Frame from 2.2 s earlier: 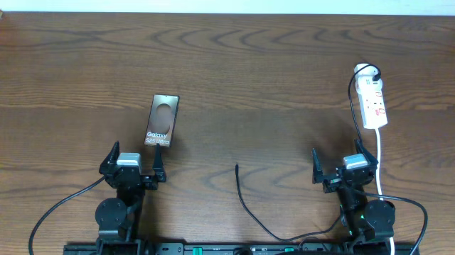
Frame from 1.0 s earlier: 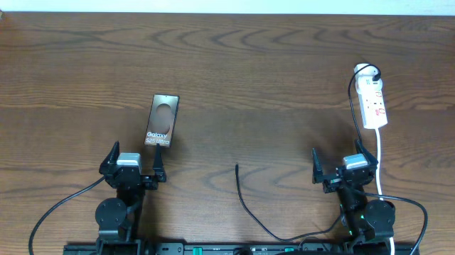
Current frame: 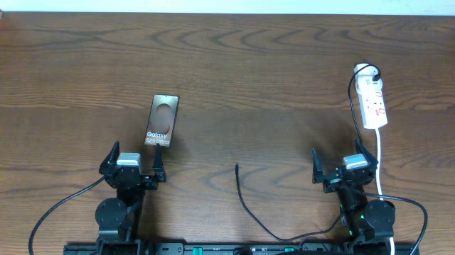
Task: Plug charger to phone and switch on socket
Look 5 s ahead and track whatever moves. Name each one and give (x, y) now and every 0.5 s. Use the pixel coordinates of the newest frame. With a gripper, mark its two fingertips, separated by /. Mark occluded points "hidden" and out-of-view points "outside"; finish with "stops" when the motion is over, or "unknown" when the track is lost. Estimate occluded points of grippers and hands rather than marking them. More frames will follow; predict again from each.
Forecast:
robot's left gripper: (122, 144)/(159, 147) (122, 144)/(159, 147) (122, 144)/(159, 147) (122, 144)/(159, 147) (122, 144)/(159, 147) (121, 143)/(158, 146) (101, 92)/(145, 98) (119, 79)/(156, 84) (127, 86)/(163, 91) (131, 96)/(166, 100) (138, 113)/(170, 116)

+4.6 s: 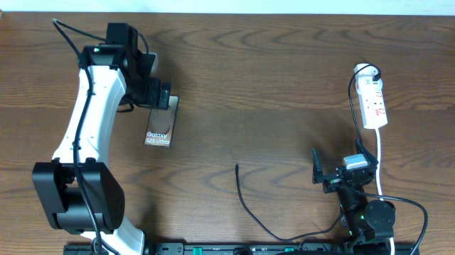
robot's left gripper: (133, 100)/(167, 104) (139, 114)/(171, 117) (142, 115)/(173, 116) (144, 117)/(174, 119) (144, 115)/(174, 118) (148, 115)/(178, 119) stops

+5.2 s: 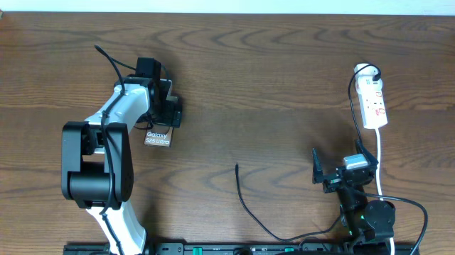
Galaxy smartphone: (162, 120) (161, 120) (160, 120) (159, 120) (159, 120) (159, 120) (159, 120) (154, 102) (152, 86) (167, 63) (158, 57)
robot's left gripper: (147, 118)/(176, 122) (149, 118)/(174, 122) (150, 118)/(174, 122) (151, 118)/(173, 122) (151, 118)/(173, 121) (151, 118)/(173, 121) (151, 118)/(173, 121) (146, 103)/(169, 106) (142, 89)/(167, 88) (164, 66)/(169, 45) (160, 67)/(151, 37)

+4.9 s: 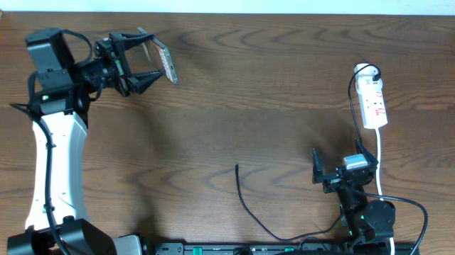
Galaxy smartphone: (158, 57) (156, 57) (149, 95) (143, 115) (142, 118) (143, 118) (143, 117) (145, 116) (150, 114) (156, 114) (160, 115)
robot's left gripper: (161, 66)/(153, 37) (160, 68)/(150, 37) (148, 101)/(149, 74) (134, 126)/(142, 101) (133, 126)/(141, 101) (134, 126)/(142, 101) (135, 126)/(142, 101) (136, 126)/(141, 100) (149, 125)/(150, 99) (154, 125)/(155, 99) (161, 126)/(163, 100)
robot's right gripper: (314, 150)/(353, 141) (314, 150)/(353, 141) (314, 150)/(353, 141) (316, 149)/(355, 141) (309, 148)/(350, 132) (280, 92)/(305, 60) (229, 77)/(231, 58) (196, 78)/(206, 87) (173, 99)/(186, 101) (159, 113)/(174, 114) (159, 118)/(168, 118)

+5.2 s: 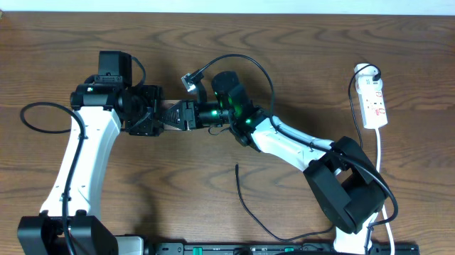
Galaxy smartphone: (162, 115) (164, 114) (165, 114) (165, 114) (176, 108) (202, 92) (229, 76) (203, 72) (177, 67) (168, 67) (163, 69)
robot's left gripper: (161, 126)/(163, 100) (162, 126)/(164, 100) (163, 125)/(165, 99) (163, 125)/(165, 99) (166, 128)/(171, 96) (163, 124)/(170, 91) (154, 90)/(163, 60) (158, 77)/(160, 45) (152, 74)/(153, 41) (149, 72)/(153, 41) (156, 72)/(159, 41)
robot's right gripper: (160, 118)/(167, 118) (161, 118)/(167, 118) (164, 117)/(168, 117) (167, 117)/(167, 117) (168, 116)/(168, 116) (215, 86)/(215, 86) (230, 75)/(230, 75) (201, 62)/(201, 62) (178, 68)/(178, 69) (173, 70)/(173, 71) (166, 73)/(166, 73)

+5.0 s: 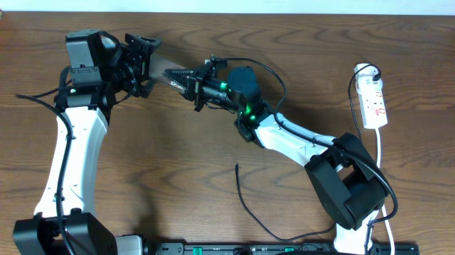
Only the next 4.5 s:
Galaxy smartphone: (163, 69) (163, 67) (163, 67) (163, 68) (163, 69) (164, 69) (166, 69) (114, 67) (104, 71) (109, 77)
robot's left gripper: (156, 72)/(159, 41) (156, 73)/(158, 41) (155, 73)/(158, 41) (157, 73)/(159, 43) (158, 68)/(160, 46) (159, 58)/(159, 56) (158, 59)/(158, 58) (102, 54)/(102, 52) (108, 57)/(108, 57) (112, 58)/(112, 58)
robot's right gripper: (166, 73)/(166, 73) (167, 70)/(167, 70) (167, 70)/(167, 70) (167, 70)/(167, 71) (167, 72)/(167, 72) (167, 71)/(167, 72) (168, 55)/(166, 87) (192, 53)/(195, 82) (196, 64)/(206, 78) (218, 90)/(248, 97)

